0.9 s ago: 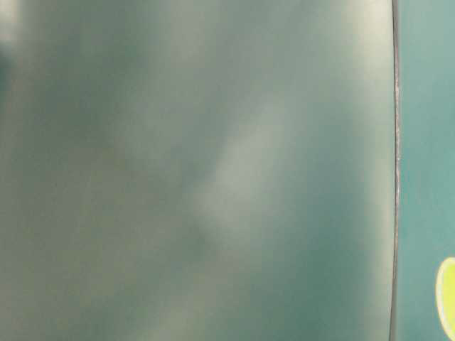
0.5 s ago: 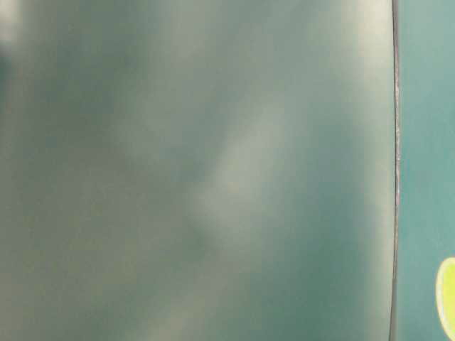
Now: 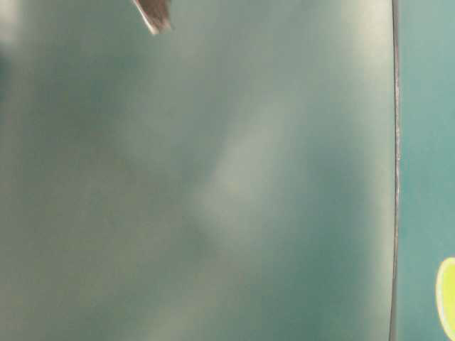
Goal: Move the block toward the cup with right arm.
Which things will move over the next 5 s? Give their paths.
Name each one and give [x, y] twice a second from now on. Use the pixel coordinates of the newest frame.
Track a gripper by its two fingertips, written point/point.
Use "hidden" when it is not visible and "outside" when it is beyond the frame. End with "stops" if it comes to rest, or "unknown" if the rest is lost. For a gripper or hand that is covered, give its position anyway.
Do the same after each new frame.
robot's right gripper: [158, 17]/[163, 24] [190, 140]/[197, 138] [224, 286]/[230, 257] outside/[241, 325] outside outside outside outside outside outside outside

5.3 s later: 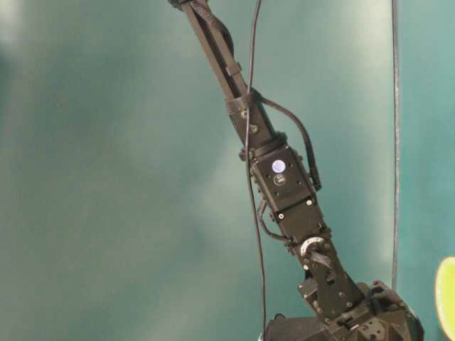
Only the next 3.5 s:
orange block: hidden hidden hidden hidden [365, 332] [359, 323] [352, 313] [348, 307]
robot's right gripper: outside outside outside outside outside/[343, 318] [350, 320]/[342, 287] [337, 331]/[332, 297] [336, 332]/[330, 298]

